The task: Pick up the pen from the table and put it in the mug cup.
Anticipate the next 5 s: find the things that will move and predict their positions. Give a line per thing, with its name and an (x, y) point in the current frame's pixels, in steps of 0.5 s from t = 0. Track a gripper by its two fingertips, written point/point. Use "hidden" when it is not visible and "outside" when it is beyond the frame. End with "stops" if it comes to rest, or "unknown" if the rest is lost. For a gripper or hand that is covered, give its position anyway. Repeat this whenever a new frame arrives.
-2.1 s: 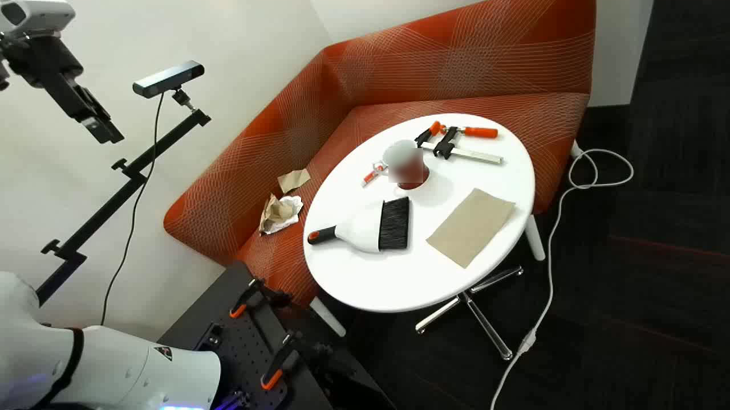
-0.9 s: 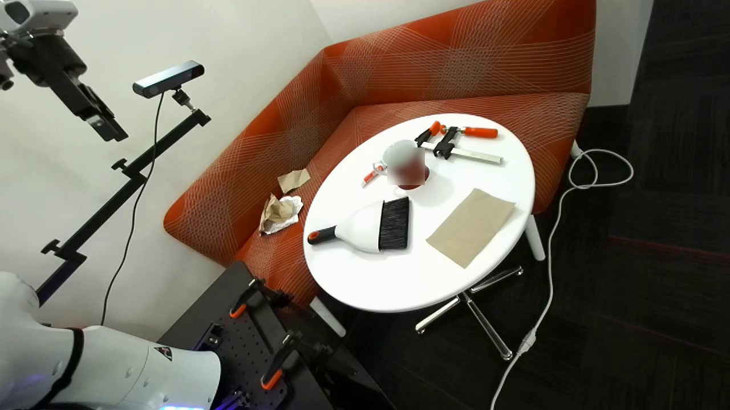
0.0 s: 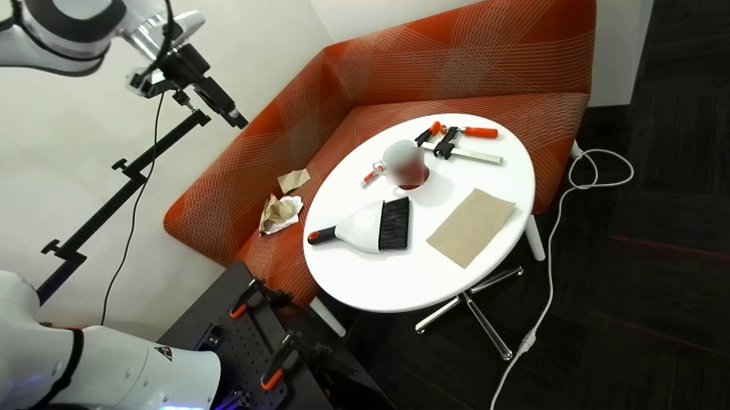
gripper: (243, 125)/(235, 124) (304, 139)/(291, 134) (309, 142)/(296, 137) (324, 148)/(310, 142) (353, 150)/(336, 145) (366, 151)/(348, 146) (378, 159)/(360, 153) (381, 163)/(364, 156) (384, 165)/(367, 157) (383, 167)/(374, 162) (381, 165)/(377, 164)

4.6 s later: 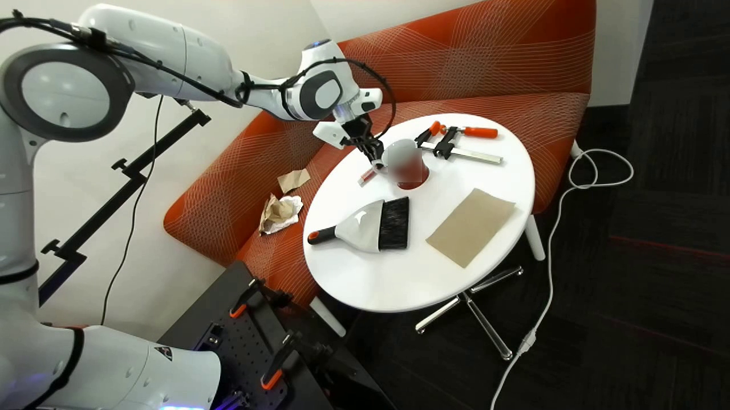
red and white marker pen: (375, 170) (373, 167) (355, 139) (339, 114) (339, 110) (349, 110) (374, 105) (391, 107) (398, 118) (402, 132) (404, 143)
gripper: (382, 167)/(375, 163) (380, 164)/(376, 162) (360, 130)/(357, 129) (347, 107)/(344, 106) (346, 105)/(344, 104) (356, 102)/(355, 100) (379, 98)/(378, 96) (395, 101)/(396, 98) (398, 117)/(400, 114) (404, 128)/(406, 125) (405, 138)/(407, 135)

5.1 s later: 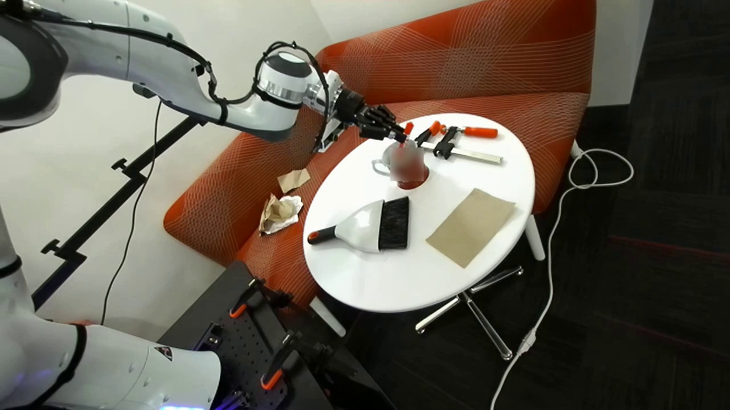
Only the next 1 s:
red and white marker pen: (404, 145) (406, 161) (406, 162)
gripper: (405, 140)/(407, 136) (399, 142)/(405, 130) (388, 121)/(398, 102)

